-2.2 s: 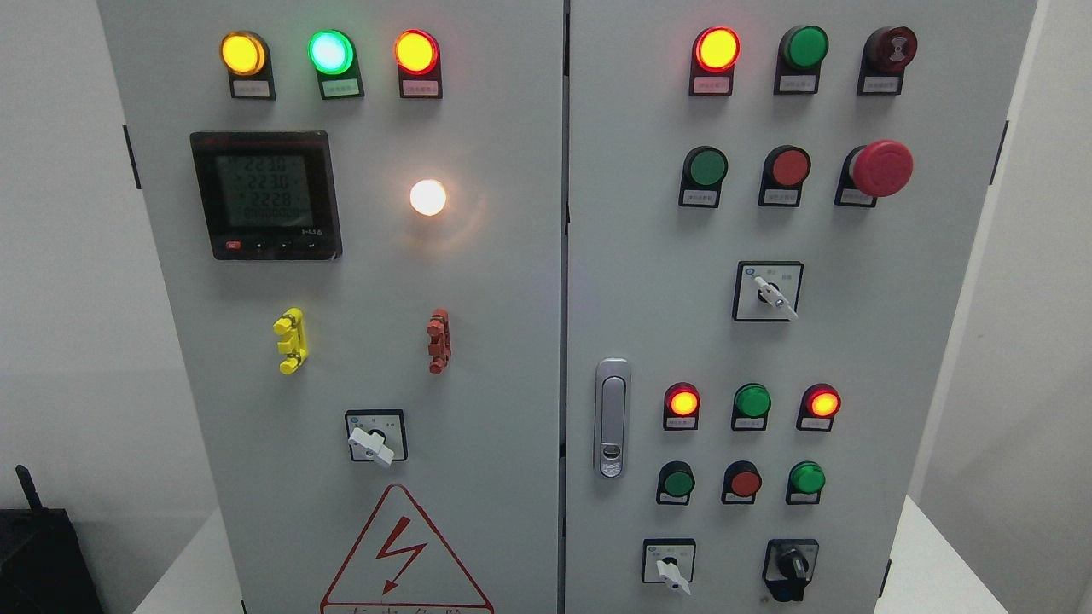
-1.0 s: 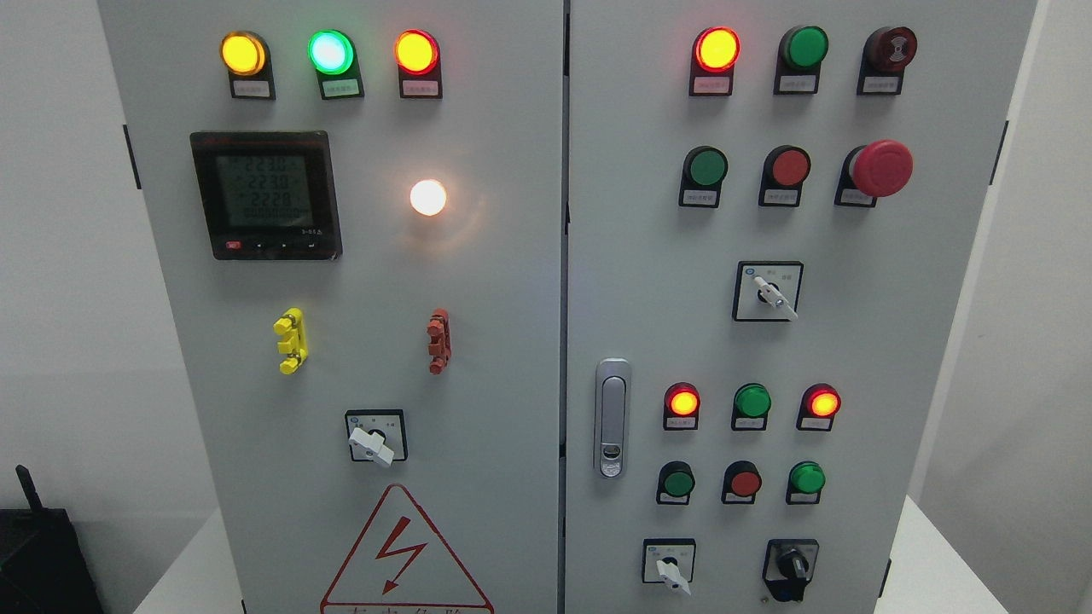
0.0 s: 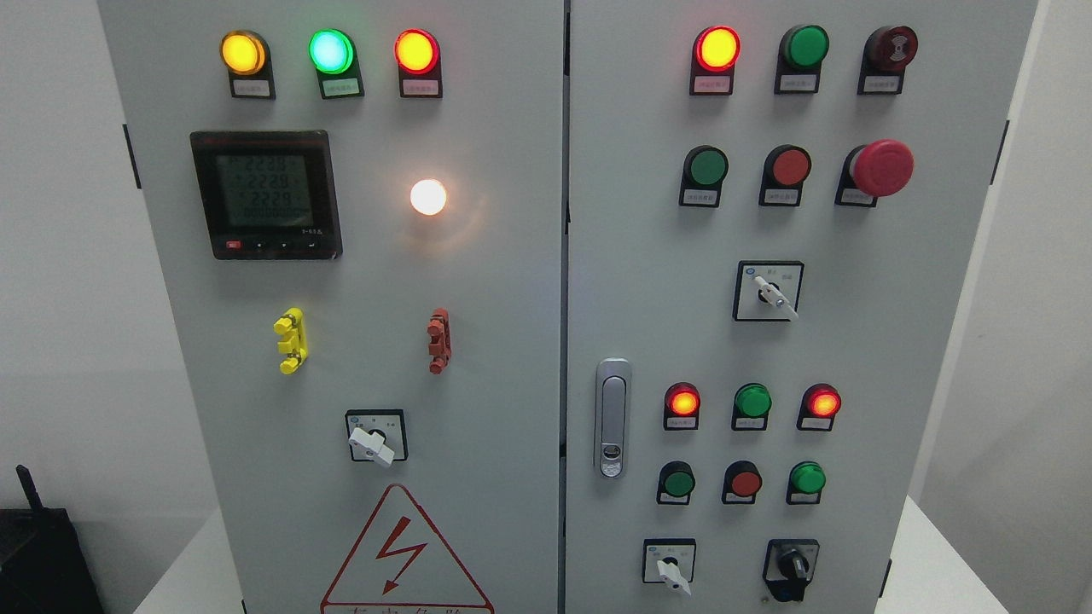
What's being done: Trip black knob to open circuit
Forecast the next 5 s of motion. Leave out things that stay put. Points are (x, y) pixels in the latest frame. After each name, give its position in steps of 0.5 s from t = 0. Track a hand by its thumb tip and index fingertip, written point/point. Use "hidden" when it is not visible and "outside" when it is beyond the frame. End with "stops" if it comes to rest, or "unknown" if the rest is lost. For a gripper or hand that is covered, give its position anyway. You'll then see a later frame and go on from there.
robot hand: outside outside outside outside outside outside (829, 612)/(819, 605) (823, 612)/(813, 599) (817, 612)/(806, 593) stops

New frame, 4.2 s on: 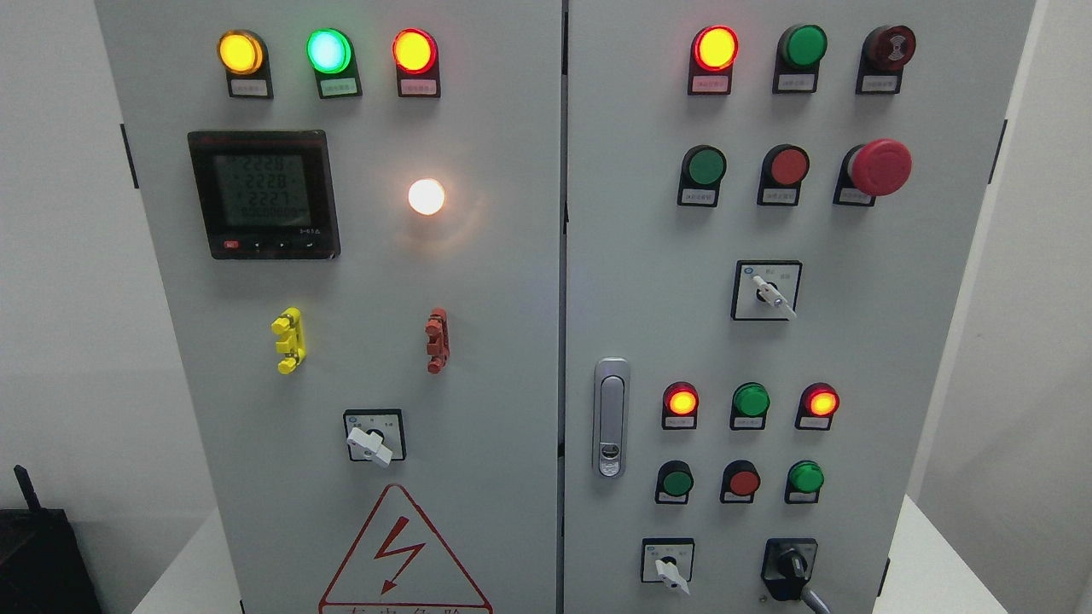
robot hand: (814, 612)/(804, 590) (813, 612)/(803, 590) (813, 612)/(802, 590) (812, 612)/(802, 590) (811, 612)/(801, 590) (809, 612)/(799, 590) (807, 612)/(798, 590) (806, 612)/(797, 590) (798, 612)/(789, 591) stops

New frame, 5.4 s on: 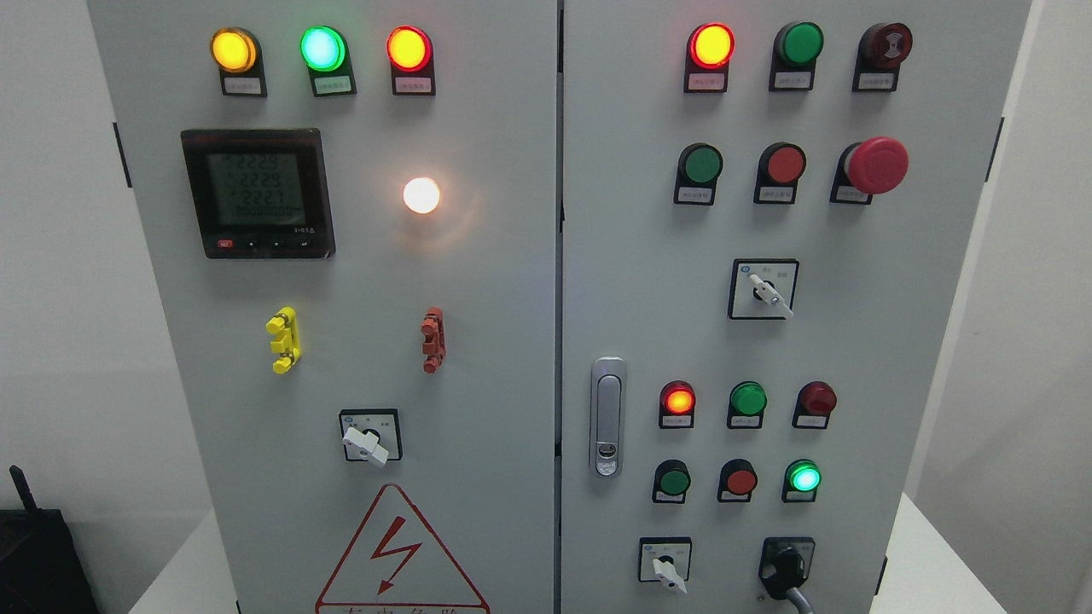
robot hand: (798, 612)/(790, 592) (801, 612)/(793, 591) (804, 612)/(795, 590) (804, 612)/(795, 590) (804, 612)/(795, 590) (804, 612)/(795, 590) (804, 612)/(795, 590) (812, 612)/(803, 590) (817, 612)/(806, 589) (825, 612)/(814, 598) outside

